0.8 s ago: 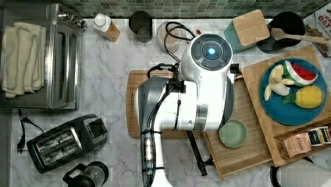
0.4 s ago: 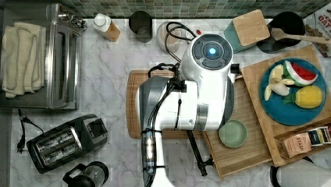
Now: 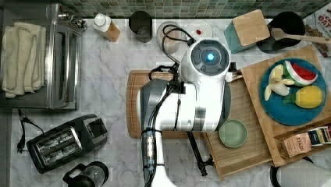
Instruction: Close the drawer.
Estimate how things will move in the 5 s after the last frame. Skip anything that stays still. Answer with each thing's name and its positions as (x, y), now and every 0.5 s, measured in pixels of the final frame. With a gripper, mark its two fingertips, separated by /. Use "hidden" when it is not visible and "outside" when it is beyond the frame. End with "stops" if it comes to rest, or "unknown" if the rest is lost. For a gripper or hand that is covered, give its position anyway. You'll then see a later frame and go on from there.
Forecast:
wooden drawer with black handle: (229, 126) (229, 126) (229, 126) (229, 126) (229, 126) (229, 126) (229, 126) (230, 126) (239, 122) (249, 119) (256, 116)
gripper: (189, 84)/(185, 81) (184, 97)/(179, 95) (178, 121)/(173, 121) (178, 129)/(173, 129) (180, 138)/(175, 140) (182, 141)/(178, 143) (186, 136)/(183, 139) (189, 148)/(185, 150) (195, 150)/(192, 152) (206, 139)/(203, 141) (222, 140)/(218, 142)

